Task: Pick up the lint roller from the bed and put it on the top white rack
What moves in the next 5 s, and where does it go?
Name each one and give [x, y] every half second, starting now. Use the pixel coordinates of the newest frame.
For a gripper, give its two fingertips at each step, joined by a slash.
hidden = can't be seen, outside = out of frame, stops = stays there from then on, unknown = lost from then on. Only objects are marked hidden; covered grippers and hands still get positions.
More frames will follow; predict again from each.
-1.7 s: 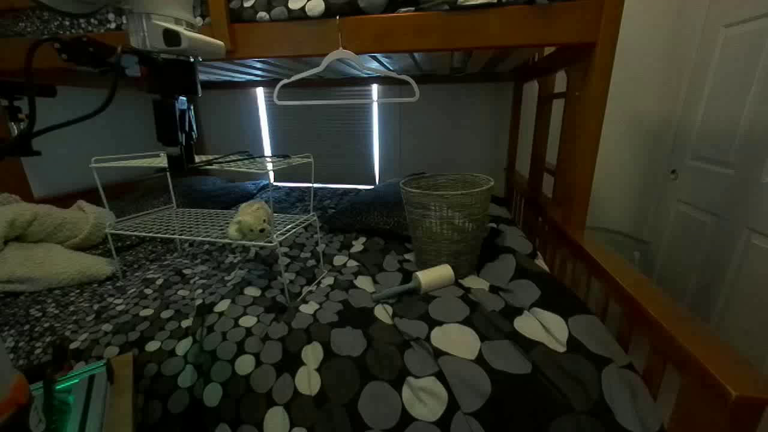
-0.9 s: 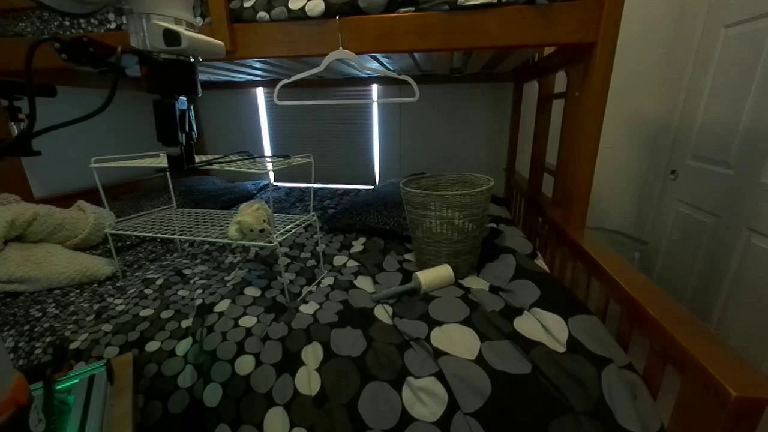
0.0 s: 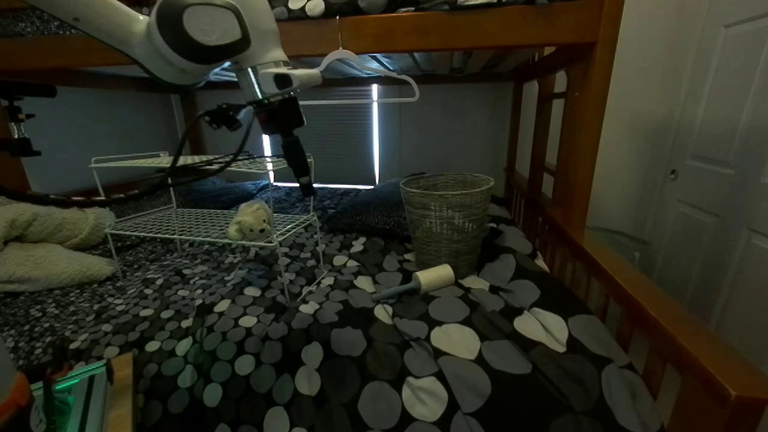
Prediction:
gripper: [311, 194]/[306, 187] [345, 230]/[334, 218] [361, 246]/[350, 232] [361, 245]/[350, 230] [370, 245]/[358, 232] [388, 268]/[376, 253] [400, 285]/[390, 267] [410, 292]/[399, 273] [413, 294]/[405, 281] [413, 293]/[408, 285] [413, 293]/[409, 287]

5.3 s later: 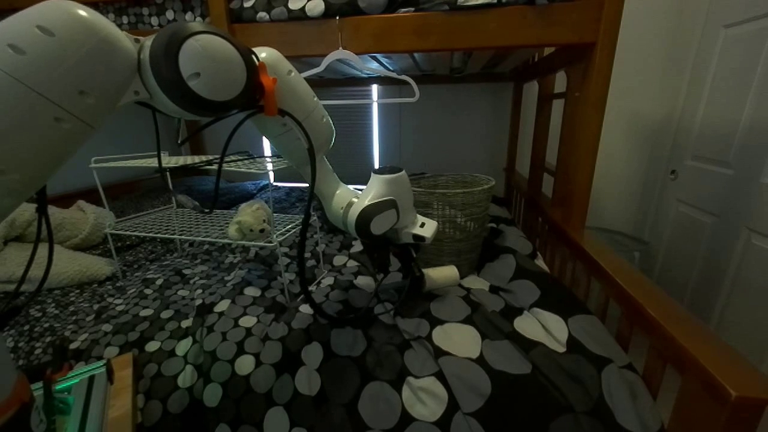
lint roller: [421, 280] [427, 271] [427, 260] [426, 249] [400, 226] [372, 198] [340, 154] [319, 130] [320, 132] [319, 132] [308, 130]
gripper: [417, 289]/[413, 283] [423, 276]/[420, 270] [428, 268]/[425, 261] [421, 254]/[418, 248] [394, 232]/[390, 226] [373, 204]/[367, 200] [340, 154]/[332, 152] [322, 136]/[313, 135] [322, 137]/[314, 136] [322, 137]/[314, 136] [313, 133]/[305, 132]

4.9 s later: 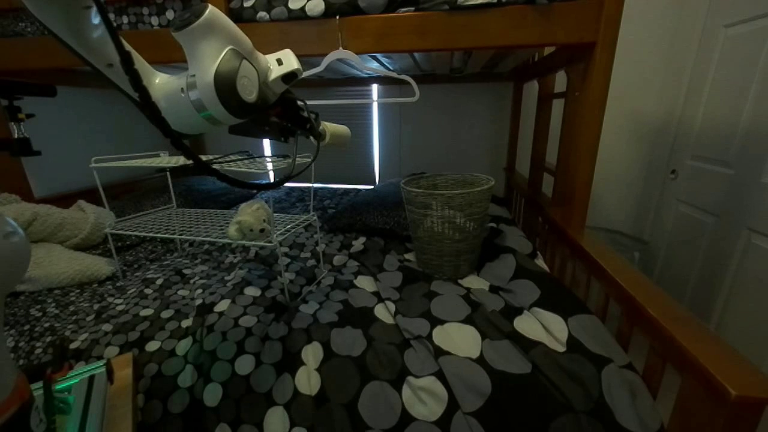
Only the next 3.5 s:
lint roller: [317, 131] [283, 127] [250, 124] [242, 134] [235, 145] [230, 149] stops
gripper: [319, 137]/[311, 136] [295, 122]/[287, 121] [253, 127]/[244, 126] [238, 133]/[228, 133] [232, 143]/[222, 143] [231, 146]/[220, 145] [236, 141]/[214, 140] [237, 132]/[199, 130]

